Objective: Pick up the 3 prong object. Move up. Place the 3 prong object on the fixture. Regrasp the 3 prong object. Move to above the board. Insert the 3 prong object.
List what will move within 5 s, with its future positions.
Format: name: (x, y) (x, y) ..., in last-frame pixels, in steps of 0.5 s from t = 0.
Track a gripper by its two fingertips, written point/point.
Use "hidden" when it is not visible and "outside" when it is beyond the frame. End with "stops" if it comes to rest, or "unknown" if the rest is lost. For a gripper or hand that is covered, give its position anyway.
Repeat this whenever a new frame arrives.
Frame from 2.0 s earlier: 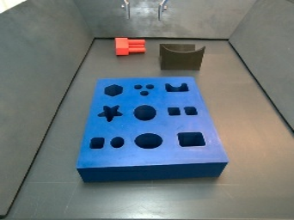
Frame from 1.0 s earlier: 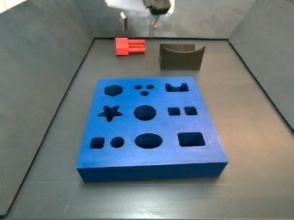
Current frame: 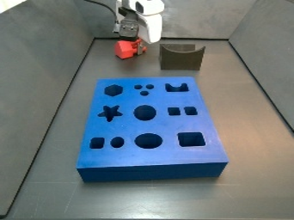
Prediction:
red three-prong peg: (129, 49) (128, 50) (127, 50) (126, 50) (127, 50) (128, 47) (127, 38) (126, 28) (125, 11) (124, 2) (134, 15)
gripper: (141, 54)/(133, 49) (139, 53)/(131, 50) (136, 53)/(127, 51) (135, 53)/(126, 51) (136, 53)/(126, 51) (138, 53)/(128, 51) (137, 42)/(127, 41) (137, 30)/(127, 29) (137, 15)/(126, 14) outside (150, 25)/(137, 26)

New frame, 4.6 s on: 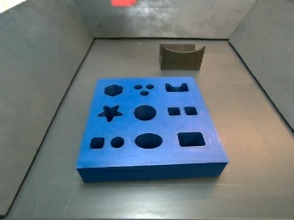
red three-prong peg: (124, 1) (136, 19) (148, 36) (159, 41) (169, 26) (179, 10) (185, 11) (184, 34) (183, 44) stops
gripper: (138, 2)/(126, 1) (152, 30)/(139, 31) (162, 48)/(150, 49) (163, 45)/(151, 45) (180, 14)/(167, 14) (190, 3)/(176, 3) (188, 23)/(176, 23) (188, 45)/(176, 45) (195, 51)/(169, 51) (199, 34)/(172, 34) (202, 19)/(173, 18)

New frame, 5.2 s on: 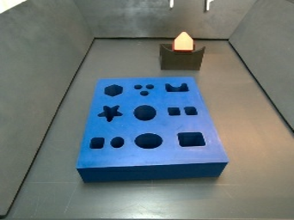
red three-prong peg: (183, 45) (183, 45) (183, 45) (183, 45) (183, 45) (183, 45) (183, 45) (183, 45) (182, 45) (181, 43) (180, 35)
gripper: (206, 12)/(175, 10) (212, 2)/outside (209, 2)/outside (208, 0)/outside outside outside (202, 2)/(171, 0) (196, 25)/(168, 25) (194, 42)/(167, 43) (194, 49)/(168, 49) (187, 46)/(175, 46)

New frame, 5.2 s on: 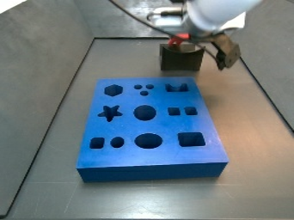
red three-prong peg: (180, 32) hidden hidden hidden hidden hidden hidden hidden hidden (134, 3) (134, 8)
gripper: (186, 37)/(174, 37) (186, 15)/(173, 16) outside outside outside outside outside outside outside outside outside

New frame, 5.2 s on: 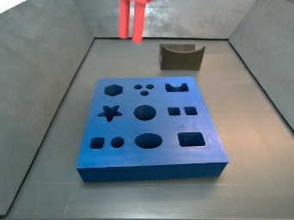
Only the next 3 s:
red three-prong peg: (134, 9) (137, 28) (139, 47) (142, 61) (144, 67) (144, 72) (143, 77)
gripper: outside (146, 33)/(129, 26) (149, 58)/(137, 49) (153, 66)/(141, 58) (152, 68)/(141, 60) (151, 73)/(141, 64) (153, 86)/(137, 68)

